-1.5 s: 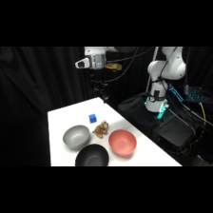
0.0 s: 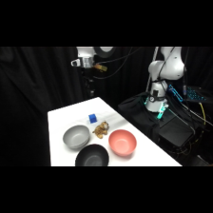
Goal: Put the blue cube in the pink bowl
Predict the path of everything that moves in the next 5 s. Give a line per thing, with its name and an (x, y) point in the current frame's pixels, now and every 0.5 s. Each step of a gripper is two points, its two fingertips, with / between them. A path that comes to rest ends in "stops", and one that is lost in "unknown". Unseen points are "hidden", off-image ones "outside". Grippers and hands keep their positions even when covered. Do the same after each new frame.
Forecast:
blue cube: (93, 118) (93, 118) (93, 118) (93, 118) (93, 118) (93, 118) (93, 119) (92, 116) (92, 108) (92, 98) (97, 95)
gripper: (88, 91)/(91, 95) (87, 97)/(89, 102) (88, 103)/(90, 108) (90, 108)/(92, 113) (91, 112)/(93, 117) (91, 114)/(92, 120) (92, 118)/(93, 121) (92, 116)/(93, 119) (91, 108)/(92, 110) (91, 96)/(92, 98) (94, 93)/(95, 95)

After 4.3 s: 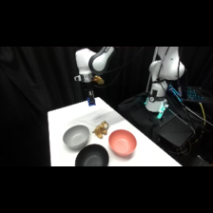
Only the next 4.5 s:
blue cube: (91, 102) (93, 93) (101, 98) (108, 103) (115, 110) (120, 117) (120, 126) (120, 136) (119, 141) (119, 140)
gripper: (91, 101)/(92, 104) (93, 93)/(94, 95) (96, 95)/(98, 97) (103, 102)/(108, 104) (114, 109)/(120, 112) (117, 116)/(124, 119) (117, 125)/(122, 129) (117, 133)/(123, 136) (114, 133)/(126, 140) (114, 127)/(127, 135)

